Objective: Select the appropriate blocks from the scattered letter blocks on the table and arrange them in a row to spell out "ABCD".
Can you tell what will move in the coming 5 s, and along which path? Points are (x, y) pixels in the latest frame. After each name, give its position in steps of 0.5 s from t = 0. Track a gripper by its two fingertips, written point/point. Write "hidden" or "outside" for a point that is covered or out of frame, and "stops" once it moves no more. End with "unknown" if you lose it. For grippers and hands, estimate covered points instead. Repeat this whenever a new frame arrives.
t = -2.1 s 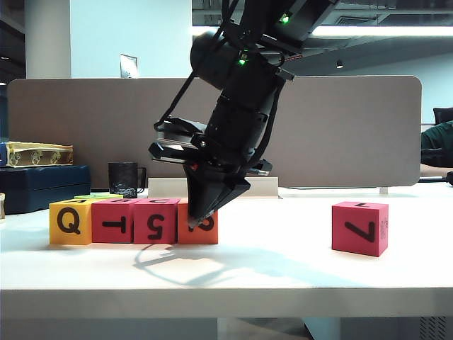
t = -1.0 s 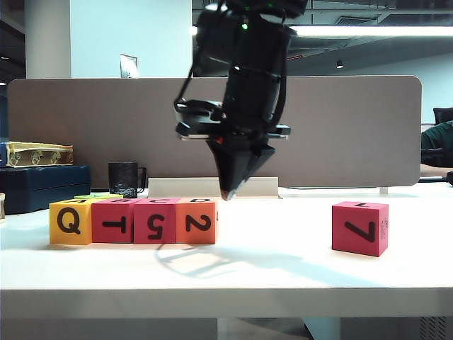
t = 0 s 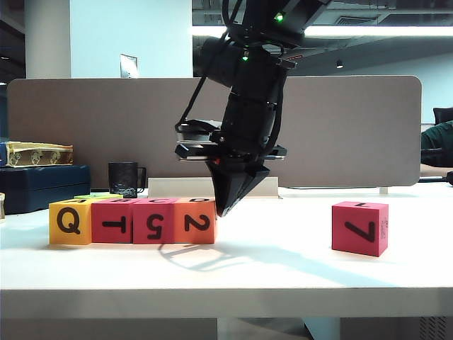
robot's left gripper: outside outside outside (105, 9)/(107, 9) (105, 9)/(106, 9) (103, 10)/(105, 10) (103, 9)/(104, 9) outside outside outside outside
robot's right gripper: (220, 217)/(220, 217) (212, 214)/(212, 214) (219, 196)/(219, 196) (220, 39)/(220, 39) (226, 20)/(226, 20) stops

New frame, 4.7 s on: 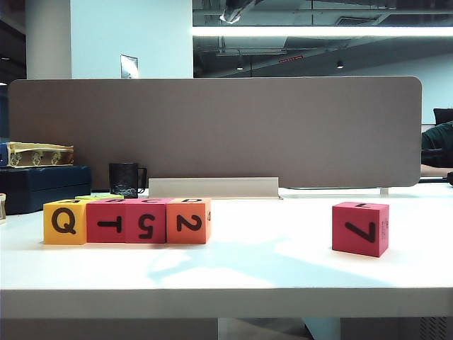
robot's right gripper: (227, 21)/(227, 21) (226, 21)/(226, 21) (226, 21)/(226, 21) (227, 21)/(227, 21) (227, 21)/(227, 21) (227, 21)/(227, 21) (243, 7)/(243, 7) outside (412, 45)/(412, 45) outside outside

